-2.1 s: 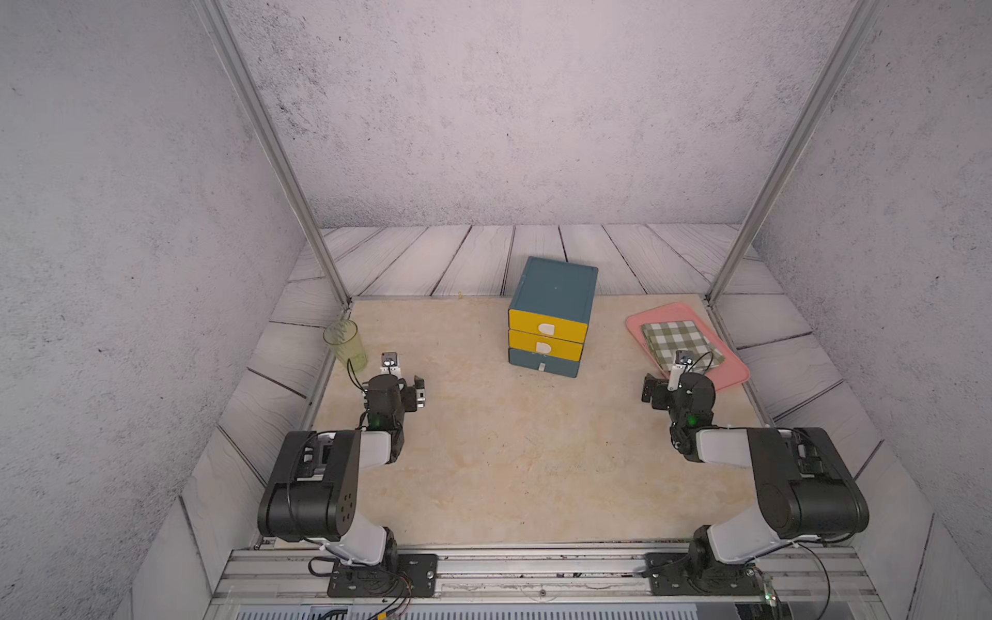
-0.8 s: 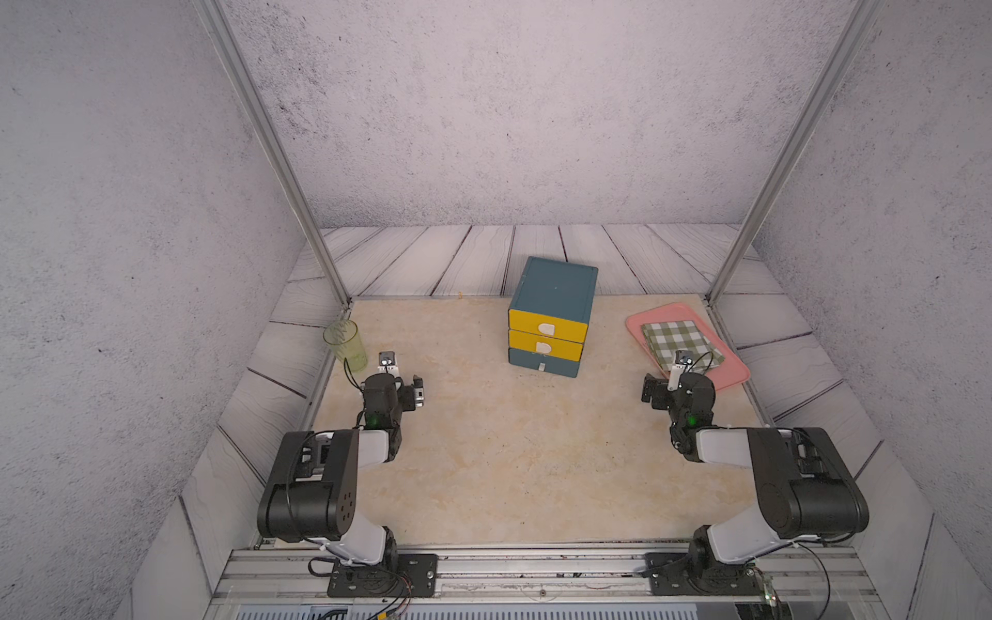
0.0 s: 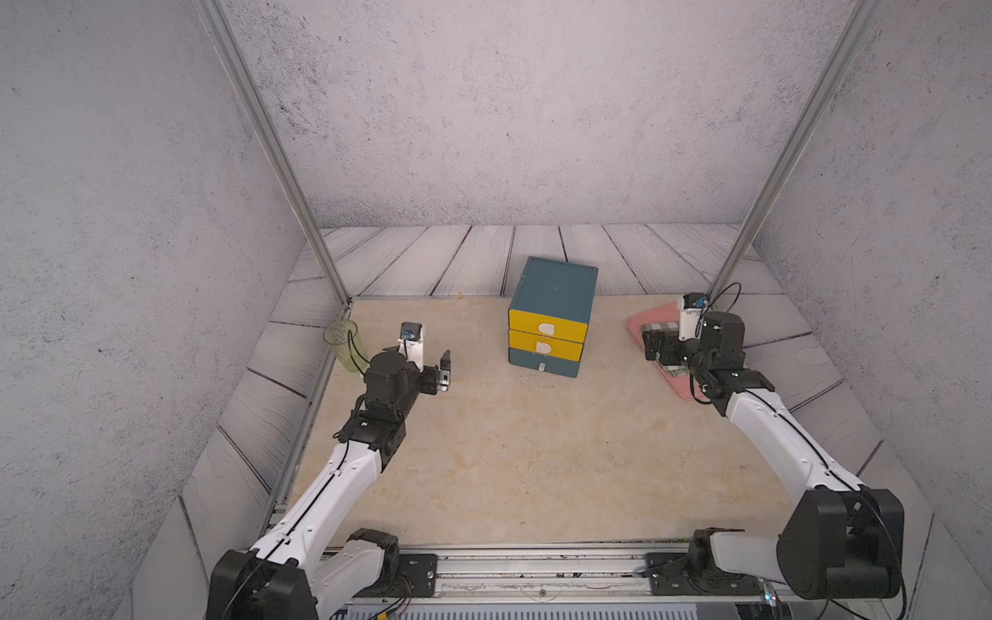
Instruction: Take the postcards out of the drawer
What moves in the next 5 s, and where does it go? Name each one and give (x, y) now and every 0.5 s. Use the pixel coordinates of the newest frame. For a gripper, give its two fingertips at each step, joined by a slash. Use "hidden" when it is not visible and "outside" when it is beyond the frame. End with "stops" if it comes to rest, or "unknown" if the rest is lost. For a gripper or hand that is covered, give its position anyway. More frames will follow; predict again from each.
robot's left gripper: (408, 347)/(447, 353) (465, 361)/(501, 377) (498, 349)/(534, 366) (519, 340)/(553, 359) (524, 328)/(560, 343) (524, 322)/(559, 334) (527, 325)/(559, 336) (529, 324)/(559, 334) (528, 324)/(555, 332) (530, 322)/(554, 330) (536, 323)/(555, 330)
robot's right gripper: (645, 334)/(684, 335) (608, 306)/(642, 311) (586, 298)/(618, 305) (579, 303)/(611, 310) stops

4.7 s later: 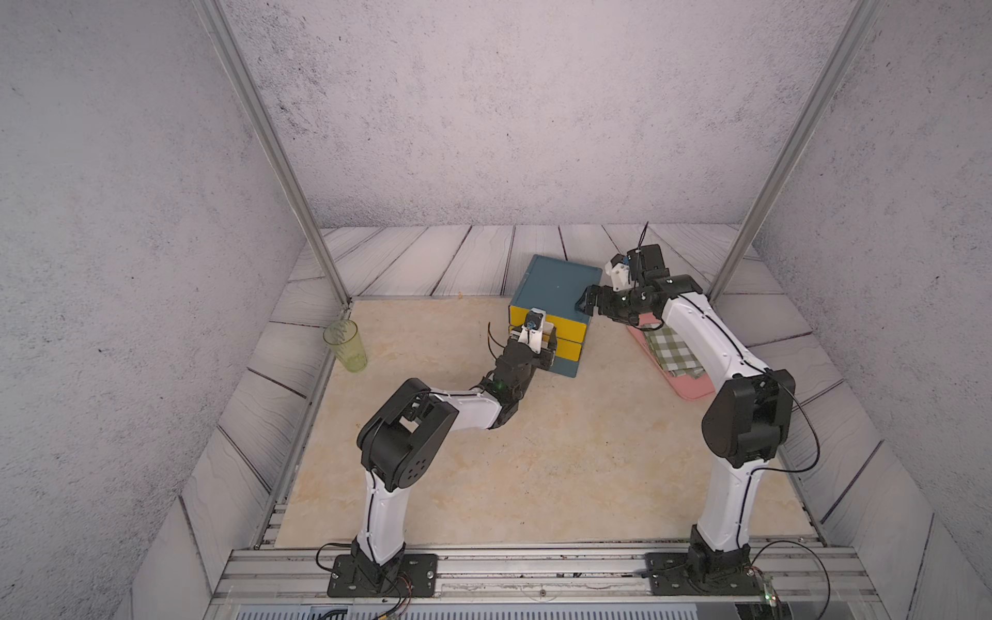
yellow drawer: (549, 324) (549, 324) (546, 328) (543, 332) (539, 339) (535, 346) (532, 352) stops
red postcard: hidden hidden hidden (543, 321) (538, 331) (533, 344) (529, 353) stops
robot's left gripper: (532, 323)/(554, 329) (537, 324)/(554, 329) (537, 326)/(551, 331) (531, 337)/(545, 342) (524, 353)/(539, 358) (516, 363)/(532, 369) (511, 377)/(526, 383) (506, 382)/(524, 388) (494, 380)/(527, 391) (476, 371)/(513, 379) (442, 346)/(480, 351)

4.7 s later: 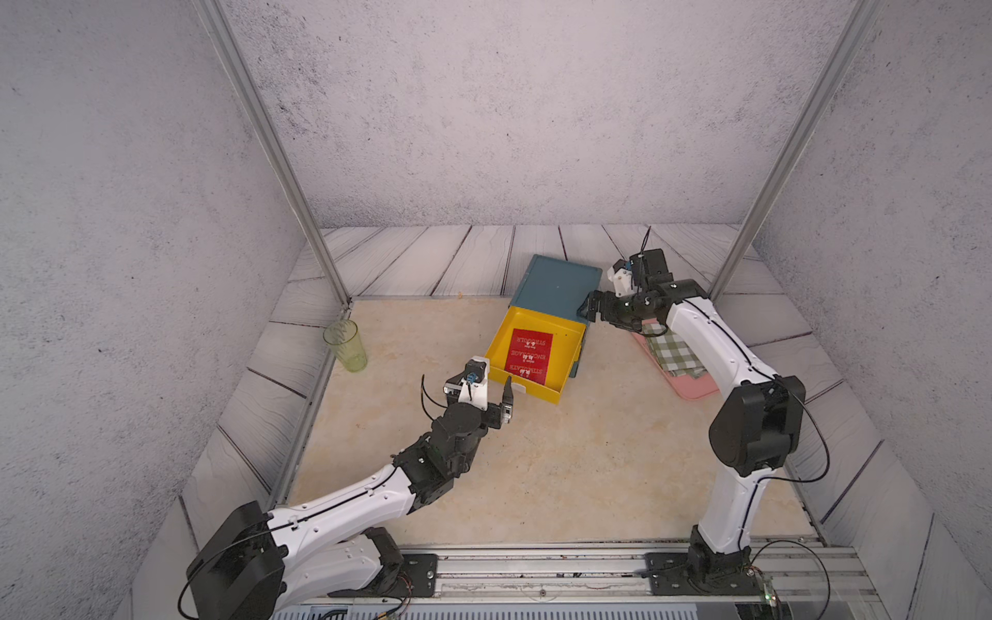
robot's left gripper: (469, 370)/(507, 378) (428, 324)/(466, 328) (459, 328)/(488, 334) (477, 332)/(499, 337) (486, 336)/(500, 338) (490, 338)/(503, 340) (494, 342)/(501, 343) stops
robot's right gripper: (578, 314)/(610, 322) (575, 323)/(609, 327) (542, 339)/(578, 340) (526, 337)/(559, 338) (523, 343)/(555, 345) (523, 347)/(554, 349) (522, 347)/(554, 349) (522, 347)/(555, 351) (520, 351)/(553, 357) stops

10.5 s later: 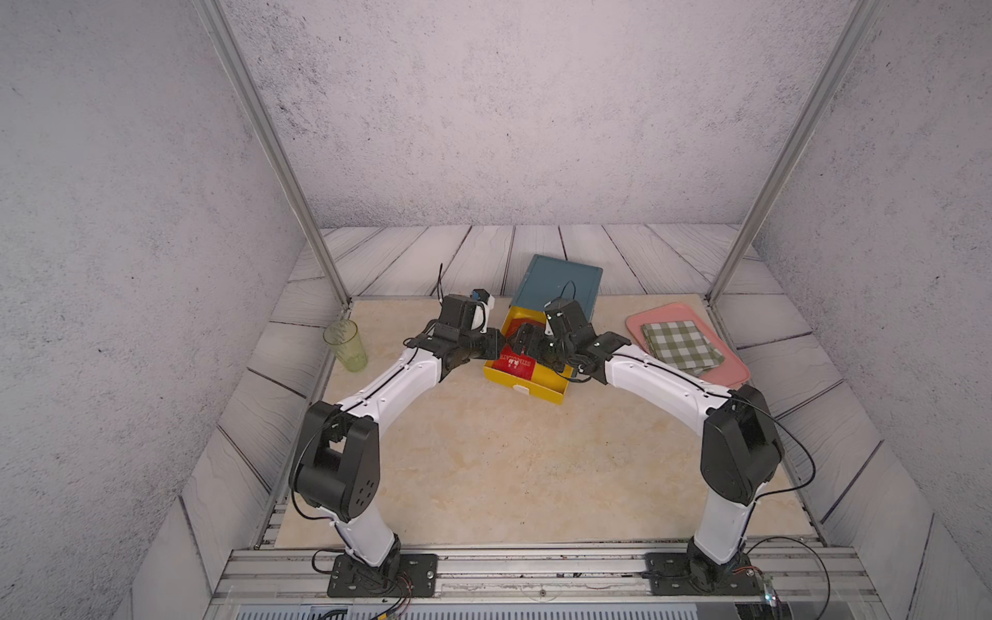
red postcard: (518, 350) (518, 343) (518, 347) (518, 351) (519, 351) (523, 347) (532, 343) (546, 336) (549, 340) (556, 357) (567, 390)
robot's left gripper: (499, 341)/(505, 341) (501, 341)/(506, 342) (501, 342)/(507, 342) (501, 342)/(507, 342) (501, 342)/(507, 342) (499, 342)/(512, 342) (496, 336)/(517, 336) (482, 313)/(503, 312) (513, 334)/(524, 333) (533, 350)/(545, 351) (537, 377)/(552, 379)
robot's right gripper: (507, 341)/(535, 354) (503, 331)/(530, 344) (503, 331)/(528, 344) (517, 341)/(533, 350) (526, 345)/(531, 348) (529, 341)/(529, 341) (537, 333)/(538, 334) (562, 326)/(563, 327) (558, 327)/(558, 327) (565, 348)/(566, 348) (577, 382)/(578, 382)

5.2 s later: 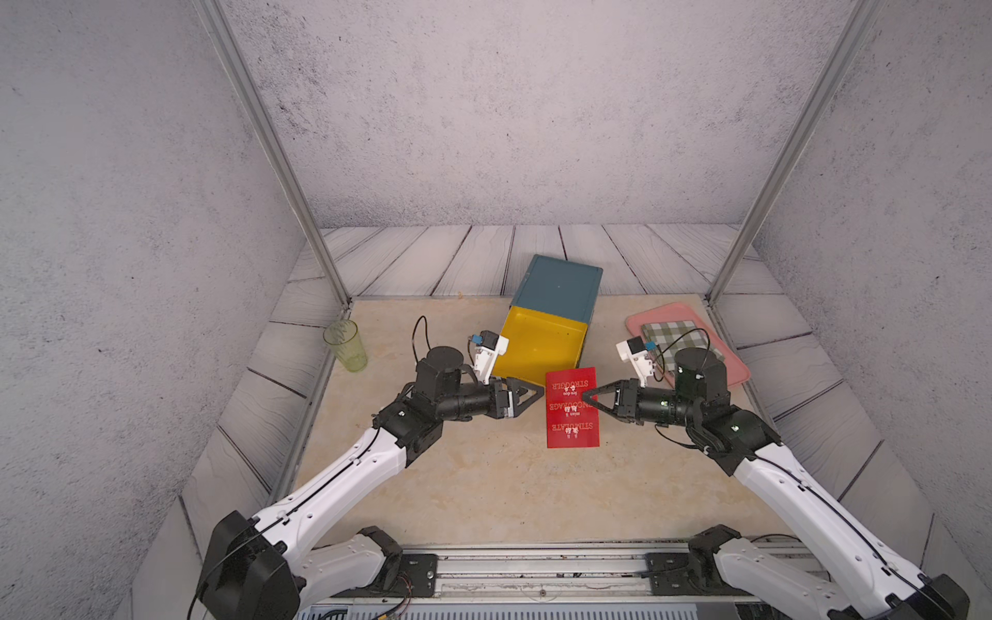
red postcard: (572, 408) (580, 444) (584, 479) (585, 492) stops
robot's left gripper: (527, 388)/(542, 390) (503, 395)/(524, 400) (500, 398)/(523, 403) (502, 399)/(524, 404) (502, 401)/(524, 404) (503, 402)/(525, 405) (501, 380)/(524, 383) (525, 284)/(546, 285) (543, 284)/(561, 280) stops
robot's right gripper: (583, 396)/(584, 396) (593, 448)/(593, 448) (594, 481)/(595, 481) (594, 480)/(596, 481) (591, 482)/(598, 485) (596, 479)/(608, 482) (592, 450)/(603, 453) (569, 426)/(584, 425) (548, 413)/(562, 409) (539, 402)/(554, 397) (537, 391)/(552, 386)

